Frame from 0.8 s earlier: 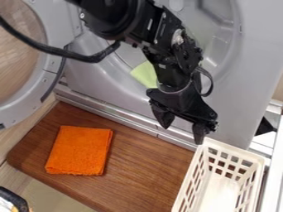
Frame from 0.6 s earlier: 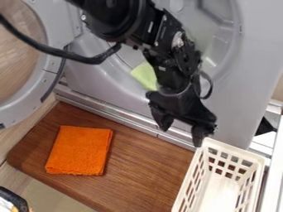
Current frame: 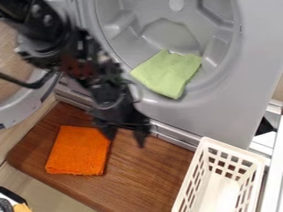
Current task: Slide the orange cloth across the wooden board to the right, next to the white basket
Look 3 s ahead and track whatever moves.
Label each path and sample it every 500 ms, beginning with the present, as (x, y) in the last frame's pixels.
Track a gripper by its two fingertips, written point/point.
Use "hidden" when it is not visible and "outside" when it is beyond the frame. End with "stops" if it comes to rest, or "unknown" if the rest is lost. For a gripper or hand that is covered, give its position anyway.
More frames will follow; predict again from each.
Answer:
orange cloth: (80, 151) (80, 151) (80, 151) (91, 151) (108, 155) (135, 163) (162, 171)
black robot gripper: (111, 140)/(141, 147) (70, 139)/(101, 144) (57, 150)/(87, 153) (71, 153)/(100, 157) (91, 158)/(119, 164) (119, 166)/(147, 176) (148, 174)/(175, 189)

